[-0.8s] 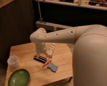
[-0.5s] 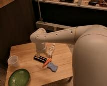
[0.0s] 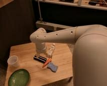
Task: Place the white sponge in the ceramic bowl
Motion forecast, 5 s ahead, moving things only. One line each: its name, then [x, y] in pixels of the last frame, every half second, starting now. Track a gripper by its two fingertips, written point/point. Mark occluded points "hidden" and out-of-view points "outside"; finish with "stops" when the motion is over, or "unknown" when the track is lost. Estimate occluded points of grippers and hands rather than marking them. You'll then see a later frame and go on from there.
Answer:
robot's right gripper: [37, 57]/[48, 56] [37, 57]/[48, 56] [37, 57]/[48, 56] [39, 58]/[49, 55] [45, 59]/[53, 56] [45, 60]/[53, 56] [48, 63]/[54, 57] [48, 67]/[53, 60] [47, 70]/[53, 63] [48, 70]/[54, 63] [50, 68]/[52, 65]

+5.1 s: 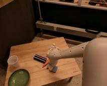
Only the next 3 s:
blue sponge: [52, 68] [48, 66] [31, 68] [15, 73] [13, 80] [20, 76] [23, 76]
robot's right gripper: [50, 68]/[52, 66] [48, 65]/[48, 64] [34, 64]/[34, 63] [15, 72]/[16, 71] [9, 84]/[13, 78] [14, 84]/[22, 71] [16, 79]/[25, 68]

